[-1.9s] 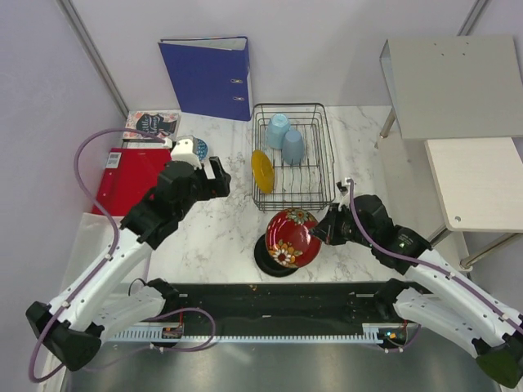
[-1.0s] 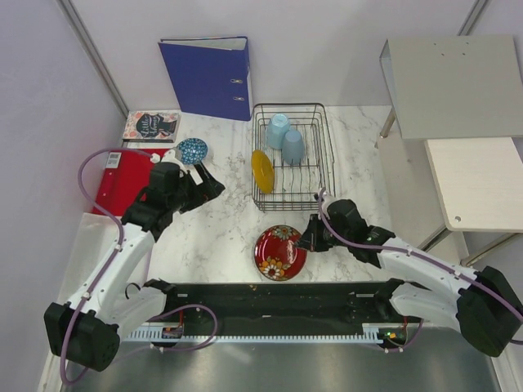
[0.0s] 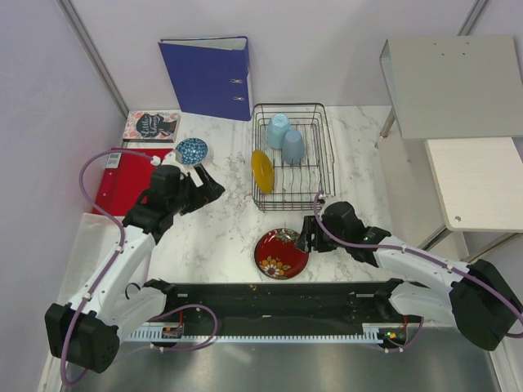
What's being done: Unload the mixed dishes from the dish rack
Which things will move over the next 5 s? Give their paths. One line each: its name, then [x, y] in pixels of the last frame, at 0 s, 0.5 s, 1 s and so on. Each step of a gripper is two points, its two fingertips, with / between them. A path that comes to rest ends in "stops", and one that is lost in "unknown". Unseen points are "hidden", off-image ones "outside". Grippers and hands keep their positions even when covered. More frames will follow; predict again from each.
robot's left gripper: [201, 200]/[223, 188] [200, 201]/[222, 190] [240, 154]/[266, 154] [244, 156]/[266, 156] [251, 163]/[268, 163] [253, 163]/[266, 163] [257, 161]/[270, 161] [253, 163]/[271, 162] [250, 166]/[269, 164] [253, 169]/[271, 168] [255, 169]/[273, 168]
robot's right gripper: [295, 245]/[311, 243] [312, 234]/[331, 232] [314, 206]/[334, 204] [315, 203]/[336, 201] [314, 204]/[335, 202] [313, 205]/[334, 203] [313, 207]/[334, 205] [313, 208]/[334, 206] [313, 210]/[333, 208] stops

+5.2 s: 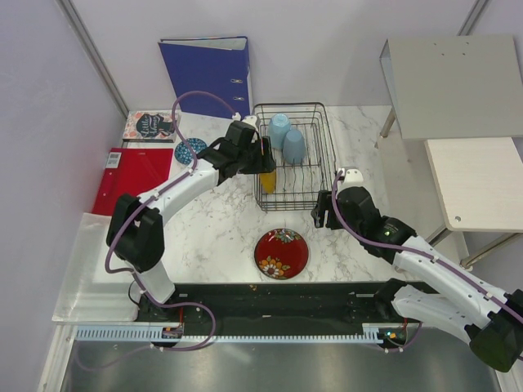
yellow patterned plate: [267, 171] [269, 171] [270, 169] [267, 165] [265, 154] [261, 156] [262, 169] [265, 194] [275, 207] [282, 206] [299, 209]
robot's left gripper: [258, 168]/[275, 166] [263, 169]/[277, 168] [273, 175]/[273, 175] [272, 167]/[272, 167] [268, 159]/[268, 159] [263, 166]/[263, 166] [263, 184]/[263, 184] [263, 214]/[263, 214] [267, 224]/[267, 224] [271, 223]/[271, 223] [231, 174]/[254, 192]
robot's right gripper: [313, 212]/[333, 210] [312, 212]/[333, 210] [312, 213]/[333, 211] [312, 213]/[333, 211] [311, 206]/[332, 204] [310, 203]/[331, 201] [308, 200]/[329, 199] [306, 191]/[331, 191] [295, 189]/[318, 188] [292, 196]/[296, 196] [314, 195]/[314, 195]

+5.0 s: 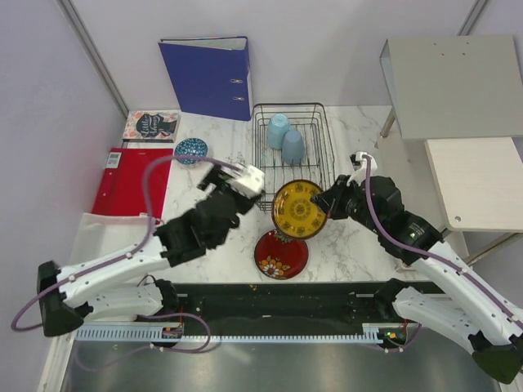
yellow patterned plate: [300, 209] [295, 246] [287, 253] [283, 255] stops
robot's left gripper: [219, 168]/[247, 184] [192, 186]/[218, 178] [203, 198]/[228, 189] [203, 201]/[227, 192] [203, 201]/[227, 192] [224, 161]/[250, 155] [228, 165]/[255, 160] [213, 195]/[239, 189] [213, 207]/[238, 202] stops
robot's right gripper: [315, 197]/[315, 197] [306, 234]/[306, 234] [297, 241]/[297, 241] [288, 245]/[298, 244] [296, 237]/[315, 234] [311, 197]/[334, 196] [285, 141]/[311, 139] [294, 136]/[318, 135] [285, 139]/[307, 138] [285, 148]/[305, 147] [291, 138]/[314, 138]

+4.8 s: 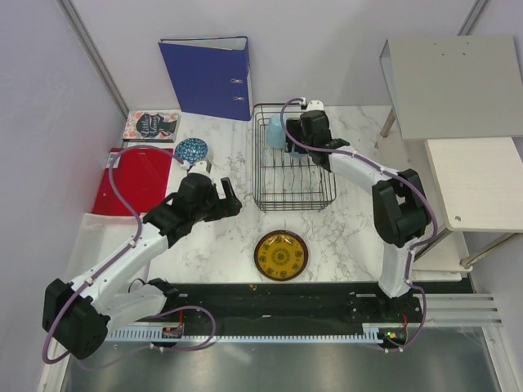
blue tumbler cup: [297, 141] [302, 148] [289, 186] [270, 197] [267, 195] [249, 186] [201, 180] [181, 181] stops
robot's left gripper: [215, 209]/[240, 204] [227, 203]/[249, 198] [256, 199]/[264, 200] [261, 200]/[264, 201] [261, 200]/[261, 200] [250, 190]/[250, 190] [201, 170]/[201, 170] [192, 179]/[192, 179] [192, 181]/[196, 180] [188, 174]/[195, 171] [180, 154]/[208, 145]
robot's right gripper: [289, 143]/[310, 142] [292, 148]/[311, 151] [280, 186]/[288, 189] [261, 199]/[269, 200] [262, 196]/[269, 198] [287, 179]/[309, 180] [303, 189]/[330, 190] [303, 191]/[329, 192] [300, 193]/[326, 194] [297, 194]/[324, 194] [290, 167]/[318, 168]

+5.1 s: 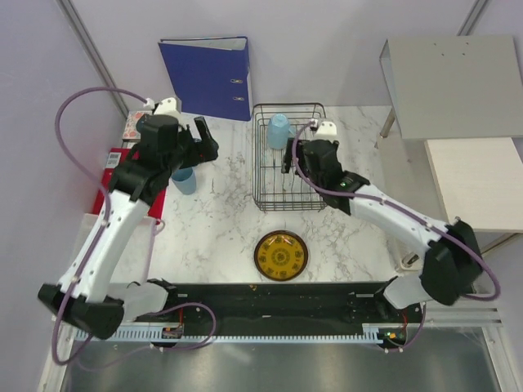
light blue mug: [279, 131] [279, 131] [279, 131] [279, 131] [279, 131] [282, 133] [287, 125] [280, 154] [269, 174] [261, 180] [258, 183]
robot's left gripper: [186, 152]/[215, 144] [199, 182]/[227, 181] [204, 182]/[232, 181] [207, 184]/[235, 183] [208, 185]/[236, 184] [207, 186]/[235, 185] [210, 185]/[237, 181] [233, 185]/[248, 181] [247, 183]/[259, 180] [254, 183]/[259, 182] [261, 185]/[262, 185]
robot's right gripper: [286, 157]/[314, 159] [274, 137]/[299, 133] [274, 127]/[298, 121] [268, 128]/[290, 122] [269, 129]/[289, 125] [274, 135]/[294, 131] [281, 116]/[302, 117] [282, 149]/[287, 158] [269, 165]/[271, 171] [263, 171]/[266, 177] [259, 174]/[260, 181]

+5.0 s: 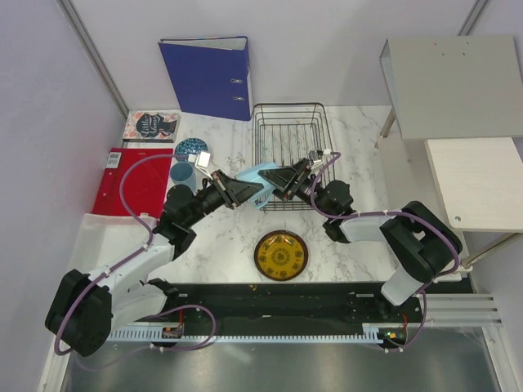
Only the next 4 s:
light blue mug: [257, 184] [260, 175] [239, 196] [195, 217] [190, 216] [192, 211] stops
robot's left gripper: [261, 185]/[262, 185] [261, 179]/[263, 180] [243, 196]/[244, 197] [204, 207]/[207, 207] [199, 214]/[202, 214] [201, 205]/[203, 204] [202, 206]/[208, 205] [189, 194]/[211, 189] [196, 181]/[221, 179]
robot's right gripper: [259, 174]/[260, 181] [261, 167]/[275, 171] [291, 169]/[315, 170] [304, 173]/[330, 174] [306, 184]/[332, 184] [307, 187]/[333, 187] stops

